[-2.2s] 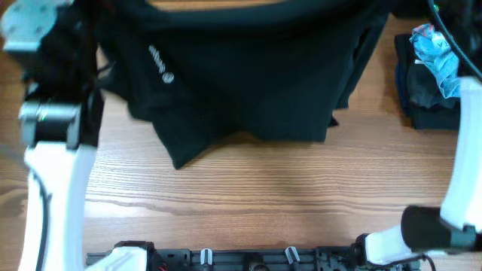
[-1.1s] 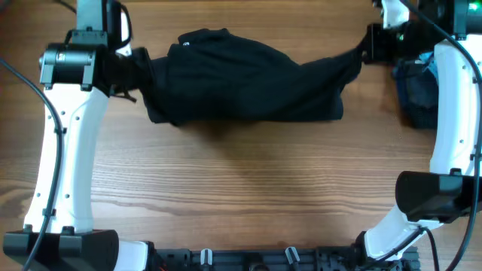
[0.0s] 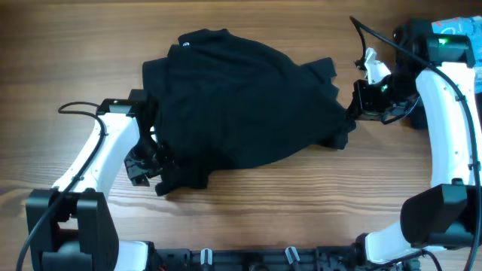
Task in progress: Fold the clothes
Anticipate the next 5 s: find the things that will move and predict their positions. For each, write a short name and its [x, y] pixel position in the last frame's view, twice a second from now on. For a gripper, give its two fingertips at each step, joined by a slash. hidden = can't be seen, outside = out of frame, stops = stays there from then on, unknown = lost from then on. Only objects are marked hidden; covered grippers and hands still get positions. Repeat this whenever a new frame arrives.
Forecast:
black T-shirt: [235, 108] [239, 110] [240, 111] [240, 111] [240, 111] [242, 107] [246, 102] stops
robot's left gripper: [152, 184]/[174, 175] [154, 176]/[176, 166] [168, 145]/[186, 138] [190, 139]/[210, 136] [189, 139]/[210, 136] [189, 139]/[210, 136] [187, 140]/[209, 136] [172, 121]/[197, 116] [161, 120]/[193, 113] stops
robot's right gripper: [348, 117]/[348, 117] [339, 119]/[369, 123] [345, 50]/[362, 52] [327, 79]/[338, 82] [326, 76]/[336, 79] [329, 75]/[329, 75] [355, 26]/[376, 31] [353, 51]/[390, 62] [370, 117]/[405, 139] [347, 127]/[358, 145] [341, 129]/[349, 148]

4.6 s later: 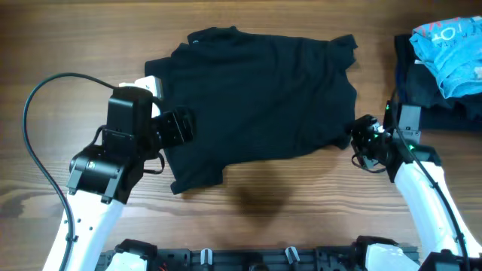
robot's left gripper: [161, 120]/[193, 113] [164, 123]/[195, 116] [164, 124]/[196, 117] [163, 131]/[195, 124] [173, 175]/[201, 161] [170, 197]/[194, 179] [187, 186]/[198, 178] [186, 187]/[196, 180] [196, 198]/[215, 185] [197, 185]/[197, 185] [179, 167]/[179, 167]
robot's right gripper: [347, 126]/[356, 145] [339, 131]/[346, 147] [361, 145]/[361, 146] [362, 147]/[388, 164] [355, 141]/[381, 157] stops

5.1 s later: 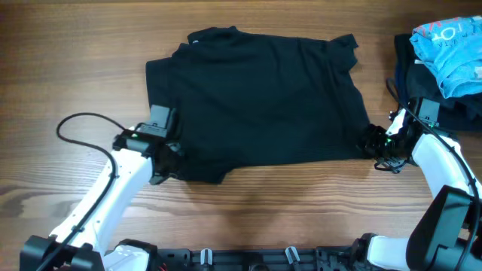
robot's left gripper: [173, 166]/[173, 166] [162, 162]/[162, 162] [162, 162]/[162, 162] [148, 180]/[148, 180] [152, 193]/[172, 176] [165, 183]/[186, 173] [176, 179]/[177, 179] [168, 182]/[168, 182] [171, 125]/[171, 125] [168, 110]/[168, 110] [156, 111]/[172, 99]
robot's right gripper: [357, 143]/[379, 158] [356, 153]/[375, 165] [363, 160]/[364, 160] [371, 161]/[371, 161] [370, 160]/[370, 160] [370, 159]/[370, 160] [370, 158]/[370, 158] [371, 163]/[371, 163] [375, 135]/[375, 135] [370, 122]/[370, 122] [347, 104]/[370, 116]

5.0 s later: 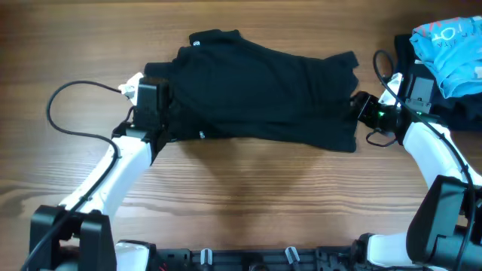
robot's left gripper: [156, 111]/[172, 99] [156, 143]/[174, 133] [174, 133]/[174, 132] [168, 131]/[168, 131] [159, 131]/[159, 131] [156, 159]/[156, 159] [154, 128]/[162, 124] [152, 87]/[171, 80] [165, 16]/[192, 12] [181, 29]/[206, 31] [186, 33]/[206, 35]
robot's right gripper: [347, 104]/[370, 116] [349, 132]/[351, 133] [331, 125]/[331, 125] [331, 138]/[331, 138] [341, 147]/[341, 147] [339, 164]/[339, 164] [332, 119]/[353, 124] [325, 88]/[355, 89] [323, 53]/[354, 53] [334, 49]/[366, 50] [335, 49]/[367, 50]

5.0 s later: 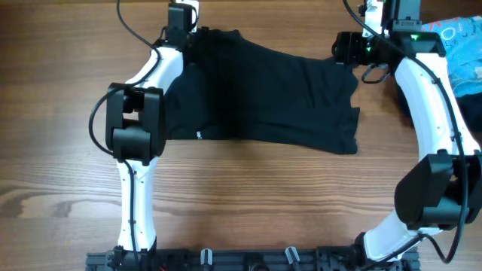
black T-shirt: [248, 95] [248, 95] [247, 92] [246, 89] [246, 89] [246, 89] [246, 90] [245, 98] [244, 105] stops
robot's left gripper: [186, 33]/[206, 35] [196, 36]/[196, 36] outside outside [186, 1]/[186, 1] [186, 6]/[186, 6] [182, 12]/[182, 12] [173, 49]/[173, 49] [163, 78]/[167, 78] [155, 89]/[177, 90] [141, 69]/[171, 60]
robot's right gripper: [335, 49]/[367, 50] [335, 49]/[366, 50] [332, 46]/[363, 47] [330, 48]/[359, 49] [327, 57]/[351, 59] [336, 62]/[340, 62] [345, 52]/[345, 53] [356, 73]/[356, 73] [351, 90]/[360, 91] [345, 93]/[371, 101] [336, 108]/[363, 117]

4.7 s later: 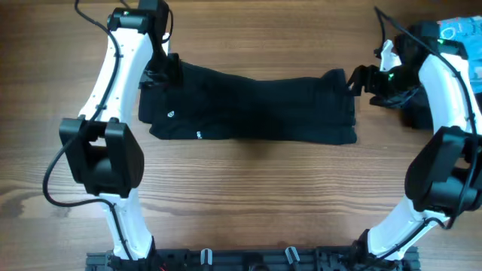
black T-shirt: [243, 105] [242, 105] [240, 105] [248, 106] [265, 108] [258, 107] stops
robot's left gripper: [154, 88]/[178, 86] [124, 61]/[164, 48] [113, 66]/[157, 51] stops
robot's right gripper: [344, 92]/[370, 102] [335, 108]/[361, 116] [328, 103]/[344, 110] [333, 113]/[334, 114] [359, 102]/[359, 102] [294, 107]/[311, 109] [287, 109]/[306, 111] [313, 135]/[317, 135] [269, 144]/[281, 142] [273, 123]/[295, 122] [294, 106]/[309, 108]

